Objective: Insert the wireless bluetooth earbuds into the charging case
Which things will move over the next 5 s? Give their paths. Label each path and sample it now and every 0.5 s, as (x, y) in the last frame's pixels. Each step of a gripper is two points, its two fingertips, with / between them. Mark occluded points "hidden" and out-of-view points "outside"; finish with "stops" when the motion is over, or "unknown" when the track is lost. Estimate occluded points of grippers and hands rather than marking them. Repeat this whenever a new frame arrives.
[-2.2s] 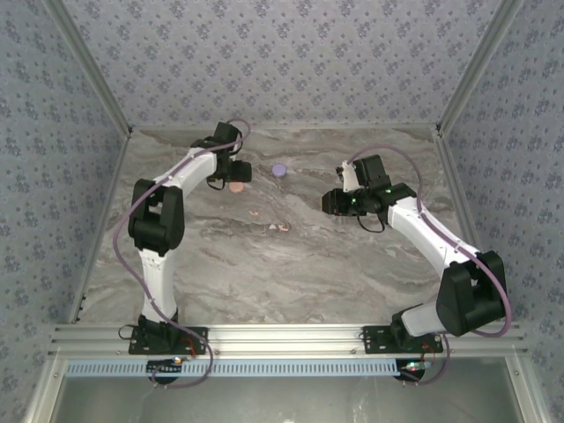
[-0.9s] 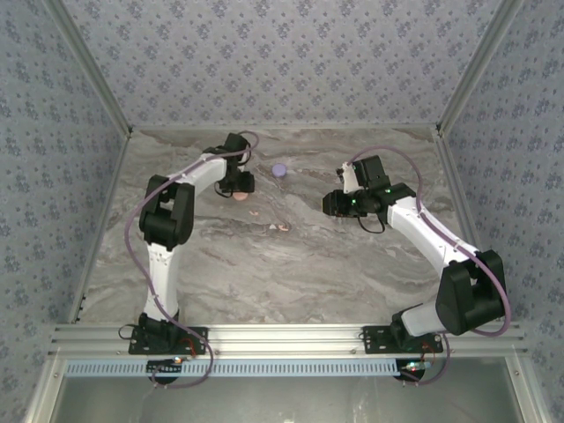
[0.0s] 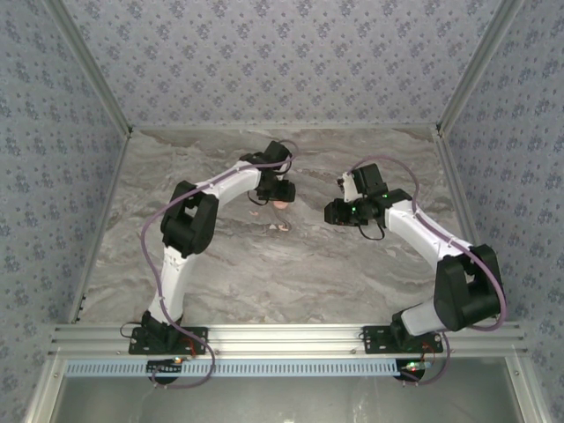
robot's left gripper: (273, 198)/(289, 198) (267, 193)/(284, 194) (262, 193)/(265, 193) (266, 198)/(269, 197) (271, 202)/(273, 202) (275, 214)/(279, 214) (266, 201)/(271, 201) (269, 196)/(272, 195) (273, 201)/(276, 201) (273, 206)/(276, 206) (268, 209)/(272, 209)
robot's right gripper: (326, 217)/(334, 218) (319, 216)/(327, 217) (296, 211)/(299, 212) (290, 205)/(293, 205) (289, 199)/(292, 199) (290, 196)/(294, 197) (304, 200)/(309, 201) (298, 215)/(302, 215) (292, 210)/(296, 210) (294, 208)/(299, 208) (299, 208)/(303, 208)

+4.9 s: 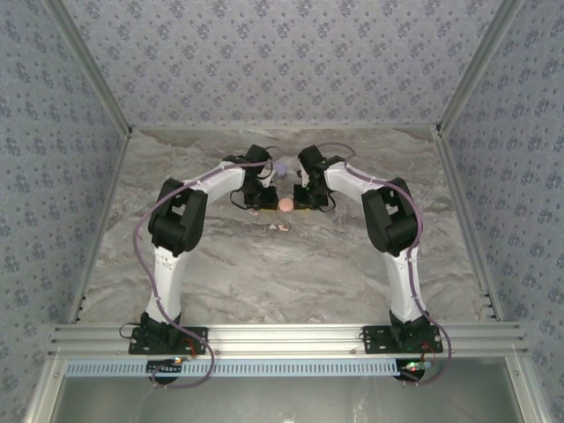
pink round charging case: (285, 205) (285, 205) (286, 205) (286, 205) (286, 205) (286, 206) (286, 206) (287, 207) (286, 206) (283, 194) (286, 174)
robot's left gripper: (270, 210)/(274, 209) (265, 203)/(272, 202) (271, 203)/(279, 200) (272, 207)/(281, 204) (275, 210)/(284, 206) (280, 208)/(287, 204) (281, 207)/(288, 202) (285, 205)/(290, 201) (285, 206)/(289, 204) (281, 186)/(284, 184) (286, 163)/(288, 162)
robot's right gripper: (298, 208)/(303, 208) (304, 201)/(310, 202) (291, 194)/(299, 196) (290, 199)/(297, 200) (290, 200)/(295, 202) (290, 201)/(294, 203) (292, 203)/(296, 204) (293, 205)/(297, 207) (294, 205)/(300, 207) (307, 186)/(315, 189) (305, 168)/(312, 169)

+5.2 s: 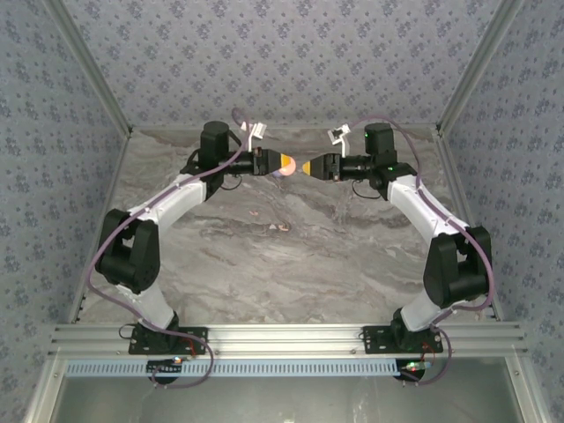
robot's right gripper: (303, 168)/(309, 168) (294, 168)/(298, 166) (293, 168)/(296, 166) (294, 167)/(296, 166) (293, 168)/(296, 165) (293, 170)/(296, 168) (294, 169)/(296, 167) (296, 166)/(297, 165) (297, 164)/(298, 163) (300, 163)/(303, 161) (301, 165)/(305, 162)

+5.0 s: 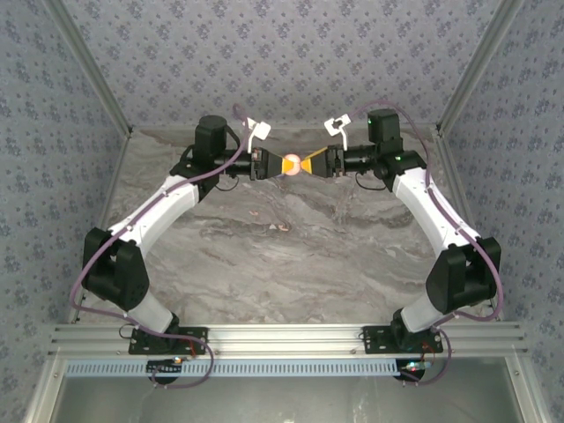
pink round charging case: (291, 165) (293, 167) (293, 167) (293, 166) (293, 165) (293, 165) (293, 165) (290, 170) (292, 175) (293, 179) (294, 182)
robot's left gripper: (290, 165)/(292, 165) (292, 166)/(293, 167) (293, 167)/(294, 168) (292, 169)/(294, 171) (292, 169)/(294, 171) (292, 168)/(295, 170) (293, 168)/(294, 169) (289, 171)/(290, 174) (292, 177)/(293, 181) (293, 185)/(294, 190) (293, 187)/(294, 191)
robot's right gripper: (301, 165)/(305, 162) (297, 168)/(299, 165) (298, 167)/(299, 165) (299, 166)/(300, 165) (298, 167)/(298, 166) (297, 165)/(298, 164) (298, 165)/(300, 163) (298, 173)/(305, 167) (296, 182)/(304, 175) stops

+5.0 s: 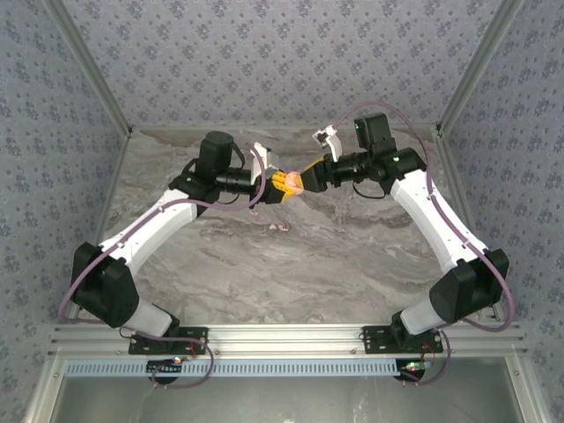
pink round charging case: (294, 182) (293, 178) (288, 175) (269, 182) (258, 185) (255, 187) (252, 190) stops
pink earbud: (283, 228) (283, 228) (283, 228) (283, 228) (283, 228) (283, 228) (284, 228) (290, 226) (299, 224) stops
robot's left gripper: (293, 187)/(294, 191) (292, 182)/(293, 186) (286, 179)/(287, 183) (268, 186)/(270, 189) (257, 190)/(260, 193) (253, 191)/(256, 194) stops
robot's right gripper: (296, 180)/(305, 173) (297, 179)/(308, 171) (307, 182)/(320, 176) (300, 218)/(312, 216) (283, 222)/(294, 219) (277, 223)/(287, 219) (276, 228)/(285, 223) (282, 225)/(288, 222) (304, 218)/(311, 217) (302, 218)/(314, 217) (296, 221)/(310, 221)

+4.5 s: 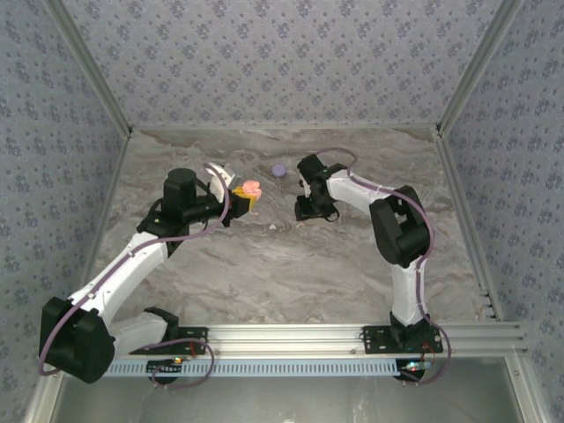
pink round charging case: (251, 190) (251, 190) (251, 190) (251, 190) (251, 190) (251, 190) (251, 190) (251, 190) (255, 192) (259, 195) (264, 197)
pink earbud: (300, 224) (300, 224) (299, 225) (297, 225) (295, 227) (294, 227) (295, 228) (296, 228) (299, 222) (303, 215) (308, 207)
robot's left gripper: (251, 195)/(253, 198) (251, 195)/(254, 198) (251, 195)/(254, 198) (251, 195)/(253, 198) (251, 195)/(253, 198) (251, 195)/(253, 198) (251, 195)/(253, 198) (251, 196)/(253, 198) (251, 198)/(254, 201) (258, 202)/(261, 204) (263, 202)/(266, 203)
robot's right gripper: (302, 218)/(314, 217) (296, 221)/(310, 221) (296, 223)/(308, 224) (291, 220)/(301, 221) (288, 222)/(298, 221) (291, 224)/(300, 223) (292, 225)/(299, 224) (294, 225)/(298, 224) (300, 221)/(304, 222) (308, 217)/(312, 218) (307, 203)/(310, 204)

